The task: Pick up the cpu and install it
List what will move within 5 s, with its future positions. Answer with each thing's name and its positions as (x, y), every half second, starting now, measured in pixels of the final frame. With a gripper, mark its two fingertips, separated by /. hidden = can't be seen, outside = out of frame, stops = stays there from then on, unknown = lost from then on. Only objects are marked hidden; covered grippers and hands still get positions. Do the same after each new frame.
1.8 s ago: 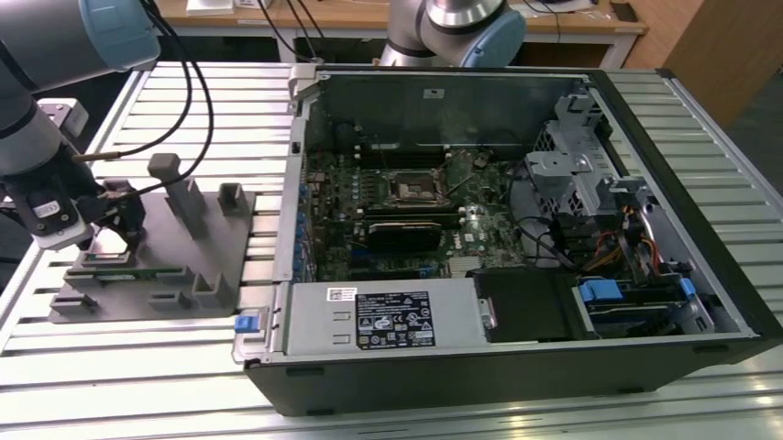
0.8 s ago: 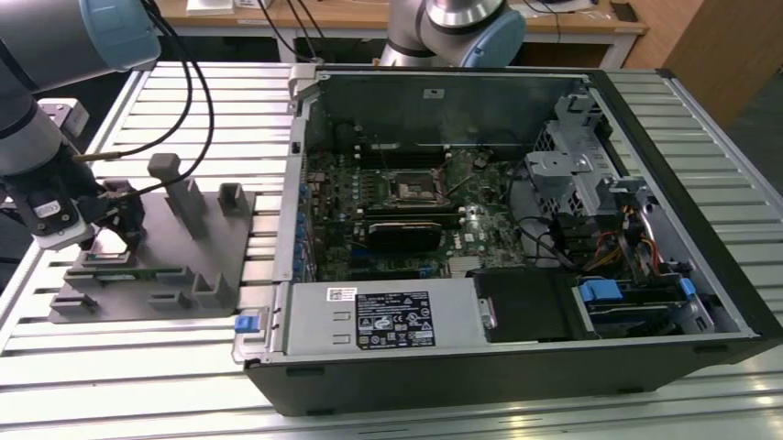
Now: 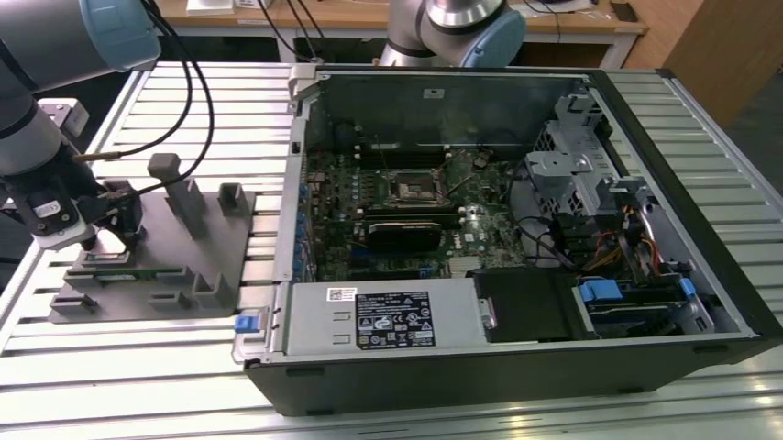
silver square CPU: (110, 242) (109, 241) (108, 239) (106, 238) (105, 236) (102, 234) (101, 232) (99, 230) (96, 228) (93, 225) (90, 222)
gripper: (137, 248)/(103, 249) (137, 247)/(102, 248) (135, 245)/(101, 247) (135, 245)/(100, 246) (134, 244)/(99, 245) (132, 241)/(97, 243) (130, 239)/(95, 241) (128, 237)/(93, 238) (126, 235)/(91, 236) (124, 232)/(88, 233) (122, 229)/(86, 230)

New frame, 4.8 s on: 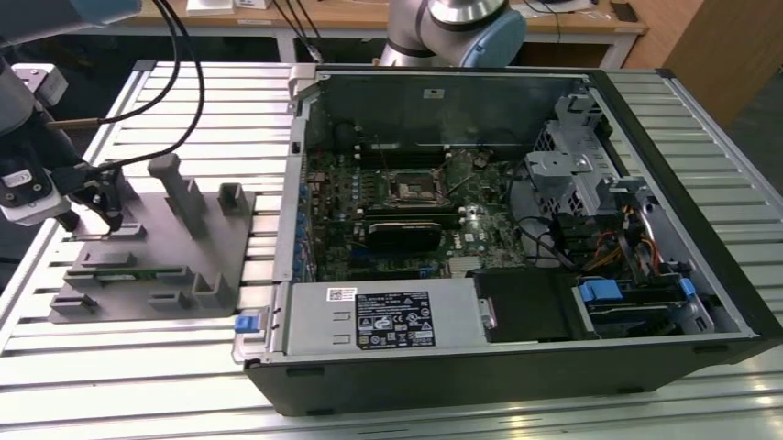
silver square CPU: (91, 222) (89, 220) (87, 219) (85, 217) (83, 214) (81, 212) (79, 210) (77, 207) (74, 204) stops
gripper: (123, 230)/(86, 231) (121, 228)/(84, 229) (120, 226)/(83, 227) (118, 225)/(81, 226) (117, 223)/(79, 224) (115, 221)/(77, 222) (113, 218)/(76, 220) (111, 216)/(73, 217) (109, 213)/(70, 214) stops

